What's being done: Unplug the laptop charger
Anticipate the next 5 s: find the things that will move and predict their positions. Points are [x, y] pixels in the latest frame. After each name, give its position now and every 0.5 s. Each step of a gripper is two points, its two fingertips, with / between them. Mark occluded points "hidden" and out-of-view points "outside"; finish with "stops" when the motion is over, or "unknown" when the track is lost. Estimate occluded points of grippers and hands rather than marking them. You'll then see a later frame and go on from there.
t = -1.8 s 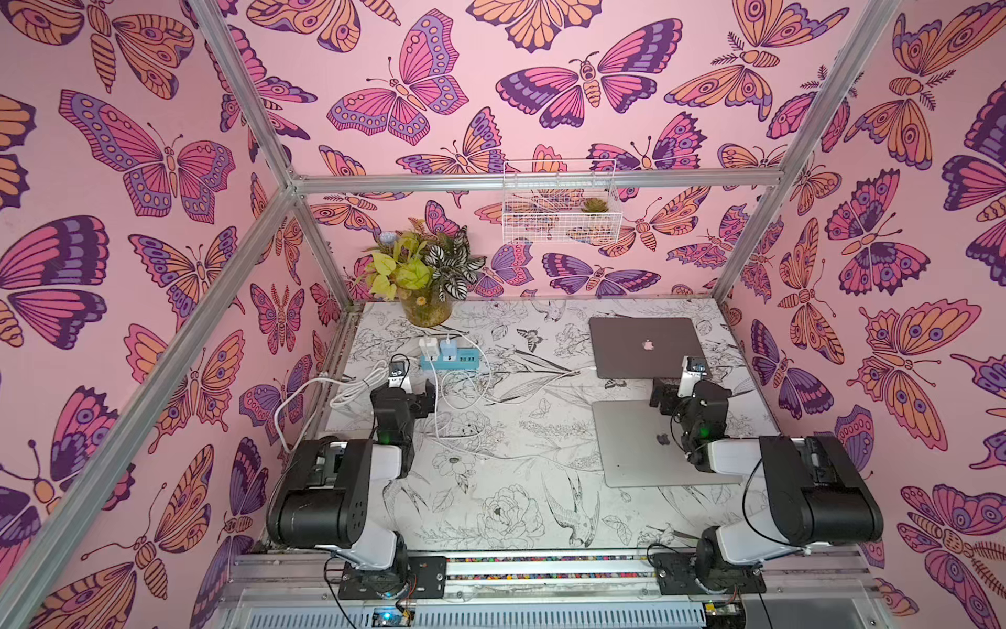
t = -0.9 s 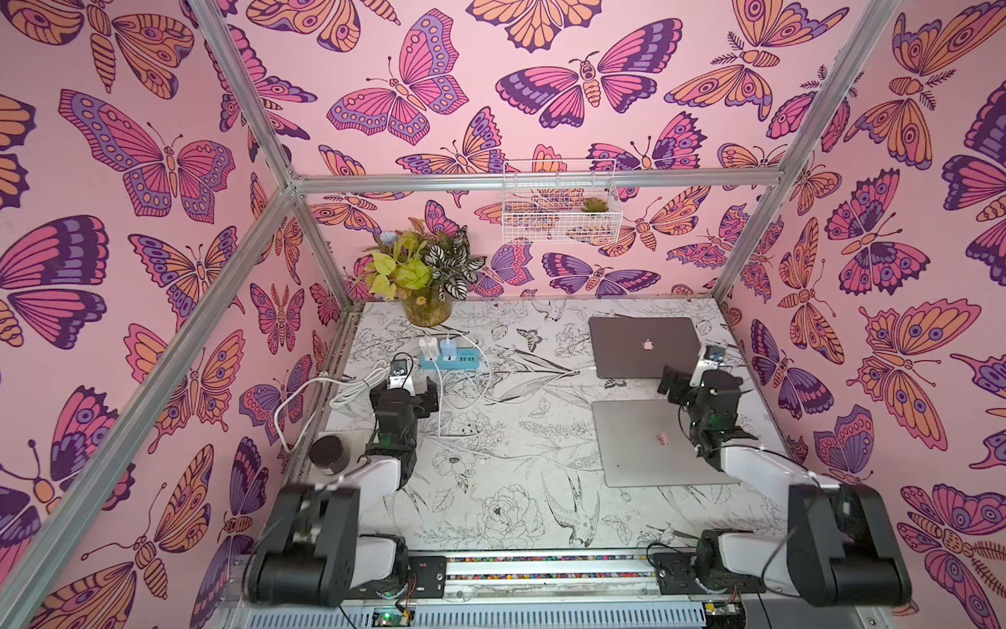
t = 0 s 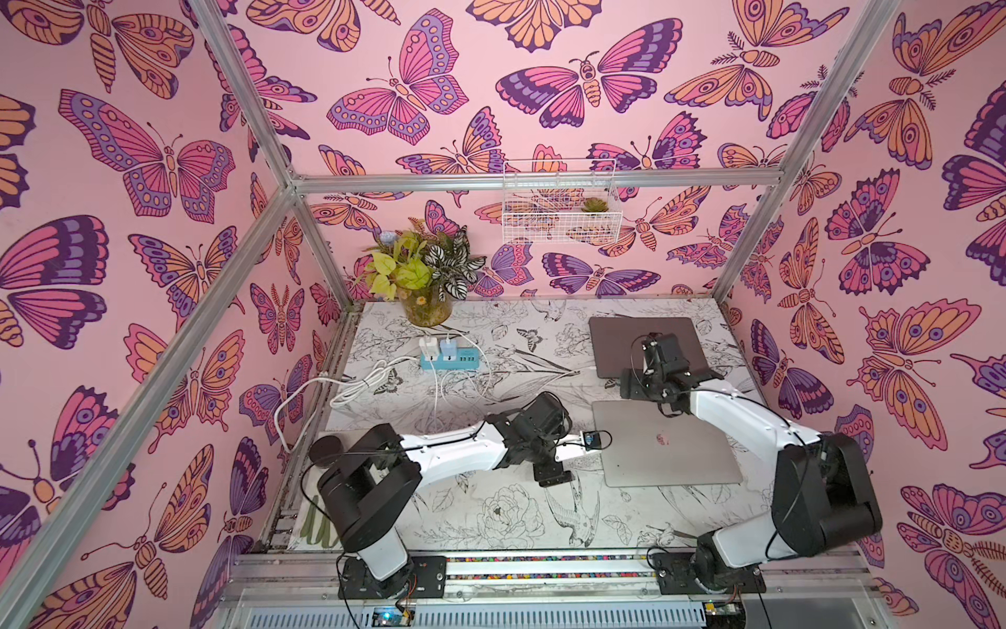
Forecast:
blue power strip: [450, 360] [450, 360] [450, 360] [450, 360] hidden [450, 360] [450, 360] [450, 360] [453, 361] [463, 367] [468, 371]
white charger brick: [429, 348] [429, 348] [429, 348] [429, 348] hidden [429, 348] [429, 348] [429, 348] [432, 350] [442, 357] [446, 360]
small pale blue charger: [448, 348] [448, 348] [448, 348] [448, 348] hidden [448, 348] [448, 348] [448, 348] [451, 350] [461, 356] [465, 359]
left gripper: [564, 467]/[571, 478] [572, 467]/[576, 476] [573, 470]/[575, 477] [560, 455]/[566, 465] [512, 386]/[524, 391] [430, 336]/[444, 346] [397, 327]/[406, 340] [406, 328]/[414, 339] [417, 340]/[423, 352] [426, 351]/[432, 363] [425, 344]/[431, 356]
right gripper: [621, 395]/[624, 374] [628, 401]/[631, 379] [635, 403]/[639, 381] [637, 404]/[642, 381] [615, 383]/[617, 360] [564, 356]/[559, 336] [526, 347]/[516, 330] [518, 353]/[507, 337] [523, 359]/[513, 343] [524, 360]/[514, 345] [497, 354]/[489, 340]

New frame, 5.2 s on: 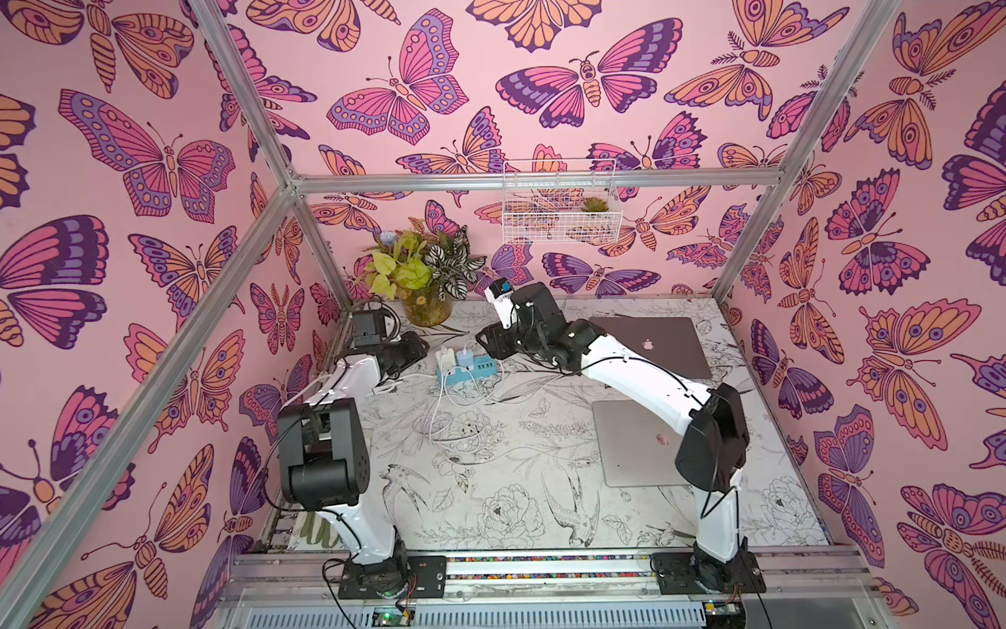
white charger brick: [446, 360] [446, 360] [446, 360] [446, 360] [443, 360] [440, 360] [440, 360] [440, 360] [439, 360] [435, 356] [428, 344]
left gripper: [423, 340]/[429, 351] [429, 341]/[435, 353] [434, 343]/[440, 355] [435, 344]/[442, 357] [437, 346]/[442, 359] [439, 349]/[442, 360] [439, 349]/[442, 360] [439, 349]/[442, 360] [437, 351]/[440, 362] [434, 354]/[439, 366] [430, 357]/[440, 372]
right gripper: [484, 351]/[476, 337] [469, 352]/[462, 338] [453, 354]/[446, 341] [445, 362]/[439, 348] [443, 365]/[439, 352] [446, 365]/[443, 355] [446, 365]/[443, 355] [445, 365]/[442, 355] [444, 363]/[441, 354] [443, 358]/[440, 348] [443, 344]/[440, 335]

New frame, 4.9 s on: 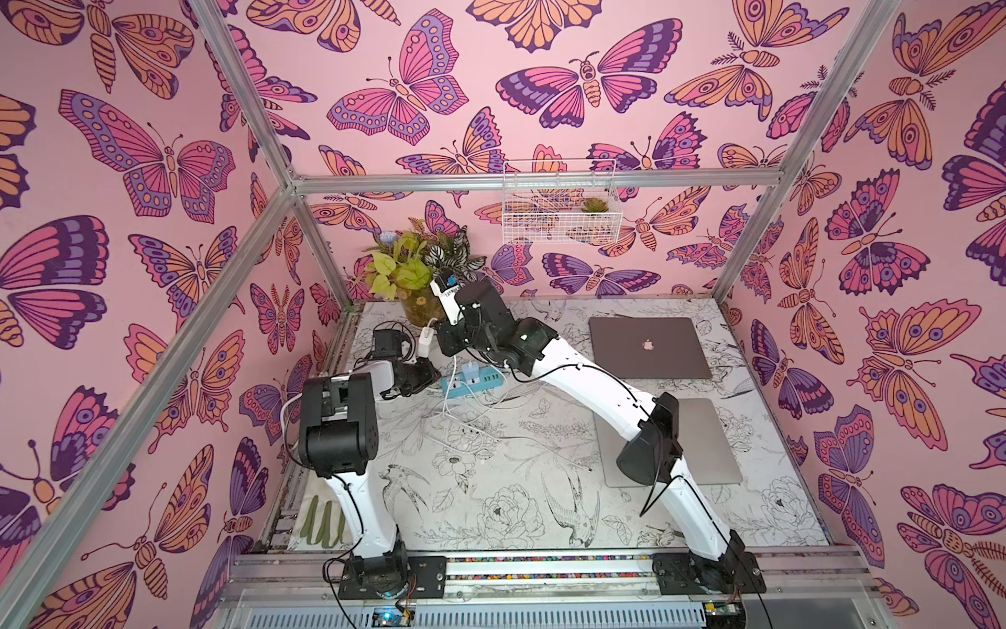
white charger brick: [426, 341] [437, 354] [451, 358] [456, 356] [456, 359] [457, 359] [466, 359] [467, 371] [462, 375] [487, 397] [512, 422]
long white charging cable: [475, 421] [475, 423] [475, 422] [476, 421] [478, 424] [478, 425] [482, 421] [519, 406] [540, 470] [536, 484] [534, 490]
left gripper: [429, 357]/[440, 373] [432, 358]/[442, 370] [446, 369]/[460, 367] [450, 366]/[464, 363] [451, 365]/[465, 362] [452, 364]/[467, 360] [462, 363]/[476, 363] [464, 376]/[478, 377] [460, 377]/[475, 377] [486, 395]/[501, 400] [516, 419]/[528, 427]
right gripper: [442, 343]/[439, 333] [449, 350]/[445, 340] [452, 347]/[449, 337] [456, 346]/[453, 337] [457, 352]/[454, 344] [460, 353]/[457, 345] [470, 347]/[467, 339] [527, 314]/[523, 307] [541, 396]/[538, 389] [547, 427]/[547, 418] [563, 410]/[558, 397]

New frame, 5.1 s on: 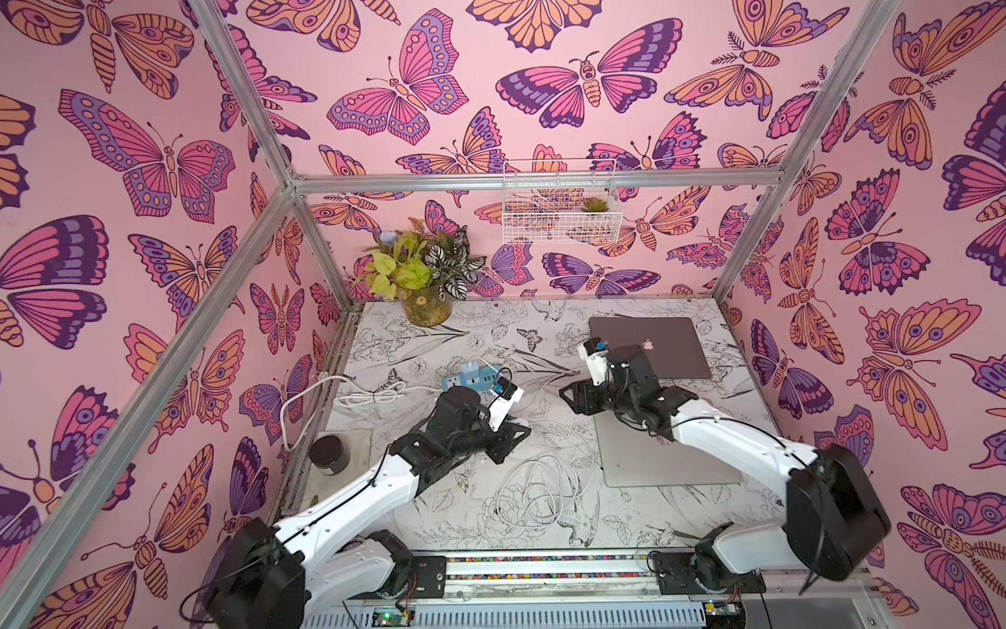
white charger brick: [516, 426] [521, 445] stops
left gripper: [520, 423]/[531, 431] [524, 435]/[533, 443] [525, 428]/[534, 437] [534, 388]/[543, 398] [577, 348]/[584, 359] [578, 364]/[580, 374] [573, 366]/[575, 373] [570, 366]/[572, 373] [558, 364]/[560, 371] [552, 355]/[555, 366] [467, 355]/[472, 372]
right gripper: [566, 404]/[560, 390] [586, 400]/[577, 381] [584, 392]/[575, 373] [587, 375]/[580, 356] [619, 349]/[617, 332] [616, 361]/[611, 343] [617, 359]/[611, 340] [621, 361]/[615, 342] [622, 363]/[617, 344] [615, 368]/[608, 348] [537, 356]/[528, 340]

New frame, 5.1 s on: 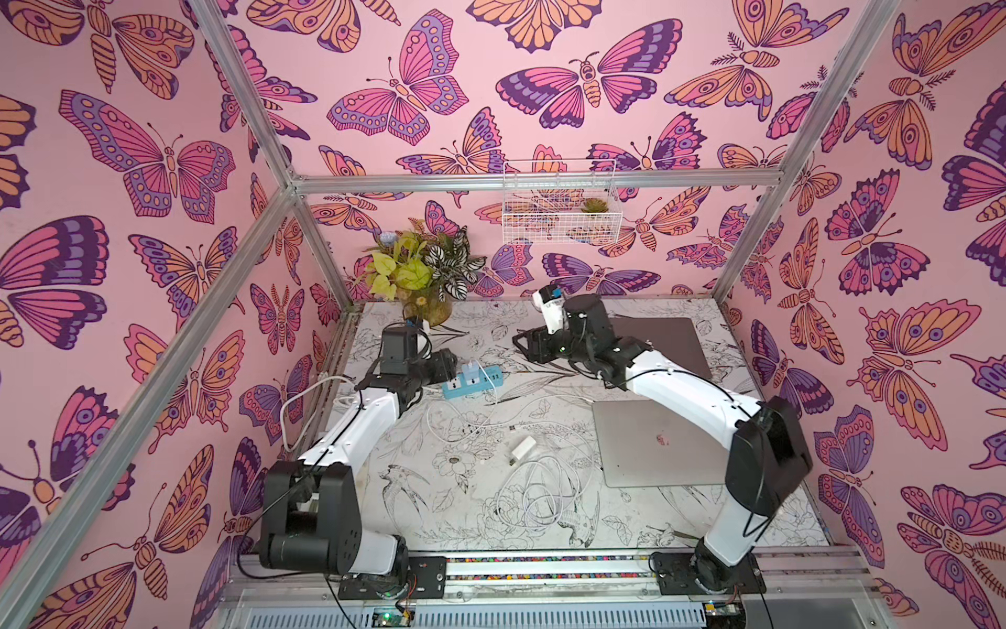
short white charging cable: [506, 403] [506, 403] [506, 403] [506, 403] [506, 403] [506, 403] [506, 403] [506, 403] [504, 395] [510, 386] [526, 382]
right gripper: [522, 354]/[512, 338] [486, 359]/[479, 344] [479, 363]/[472, 351] [476, 367]/[469, 354] [477, 370]/[471, 356] [476, 371]/[470, 358] [476, 371]/[472, 360] [476, 371]/[473, 362] [474, 355]/[471, 346] [506, 346]/[504, 337] [571, 355]/[569, 347]

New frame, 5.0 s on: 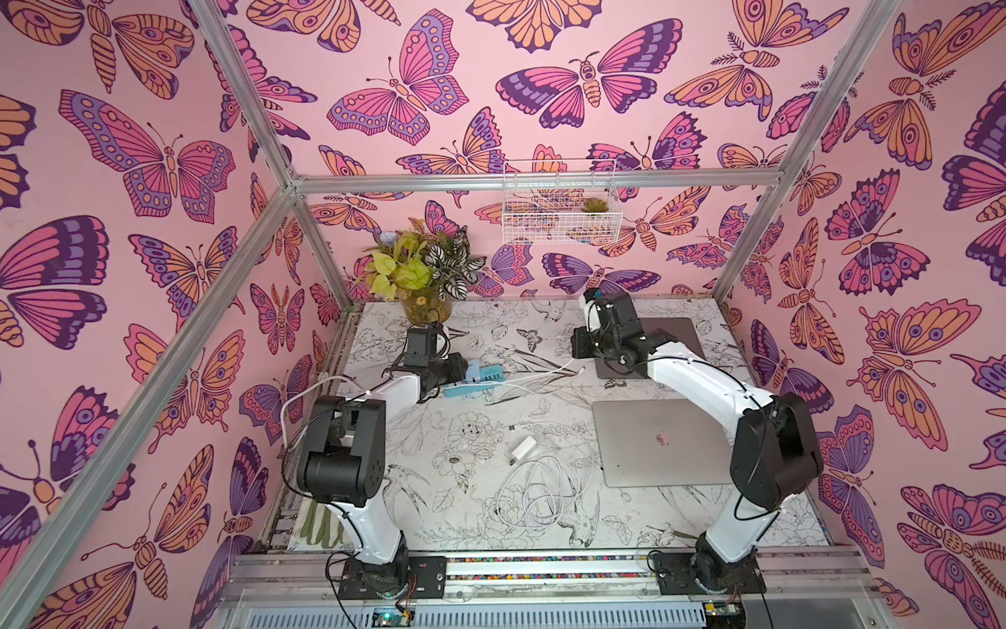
short white charging cable: [527, 382] [568, 397] [557, 382] [545, 374] stops
left gripper: [464, 359]/[467, 374] [464, 359]/[467, 374] [464, 359]/[467, 374] [464, 359]/[467, 375] [469, 361]/[472, 381] [483, 358]/[483, 378] [485, 365]/[485, 382] [482, 365]/[482, 379] [481, 364]/[481, 376] [494, 353]/[493, 366] [550, 322]/[545, 338]
right gripper: [575, 355]/[574, 348] [580, 335]/[577, 328] [575, 321]/[572, 314] [572, 331]/[569, 323] [571, 349]/[566, 338] [578, 348]/[572, 332] [584, 385]/[576, 368] [570, 401]/[562, 385] [567, 405]/[559, 389] [579, 407]/[573, 388] [613, 404]/[613, 381]

